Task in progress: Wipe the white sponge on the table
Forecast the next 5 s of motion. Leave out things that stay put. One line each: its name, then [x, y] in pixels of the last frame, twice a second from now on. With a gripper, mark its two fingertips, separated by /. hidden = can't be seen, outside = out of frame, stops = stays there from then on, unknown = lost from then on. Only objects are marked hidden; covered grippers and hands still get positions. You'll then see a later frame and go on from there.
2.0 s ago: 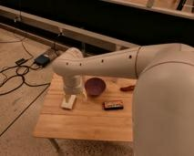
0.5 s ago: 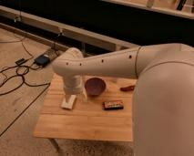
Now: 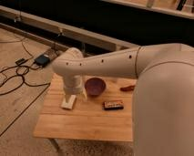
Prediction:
robot's right gripper: [67, 103]/[86, 101] [64, 103]/[82, 99] [57, 103]/[75, 97] [56, 104]/[71, 97] [56, 108]/[71, 100] [57, 108]/[71, 100] [58, 109]/[71, 100] [58, 109]/[72, 101] [58, 110]/[72, 101] [62, 108]/[69, 103] [65, 106]/[66, 105]

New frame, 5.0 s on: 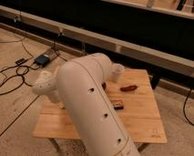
white sponge: [69, 102] [71, 102] [69, 100] [67, 98] [65, 96] [62, 102] [67, 105] [72, 106] hidden hidden [57, 100]
robot's right gripper: [65, 106]/[66, 105] [67, 107]/[68, 106] [72, 106]/[73, 105] [69, 99]/[70, 98] [59, 99]/[60, 99] [56, 107]/[57, 107] [64, 110]/[65, 110] [73, 106]/[74, 106] [72, 99]/[73, 98] [64, 97]/[65, 96] [53, 101]/[54, 100]

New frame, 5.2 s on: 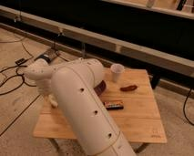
white sponge: [57, 100] [64, 104] [72, 108] hidden hidden hidden hidden [63, 102] [65, 104] [68, 105] [70, 104]
robot's right gripper: [52, 103]/[53, 103] [59, 112]/[60, 112] [70, 112]/[71, 111] [75, 107]/[76, 106] [71, 100]/[72, 100] [63, 99]/[64, 98] [56, 104]/[57, 103] [57, 109]/[58, 108] [63, 110]/[64, 109] [65, 107]/[66, 107] [64, 108]/[69, 106]

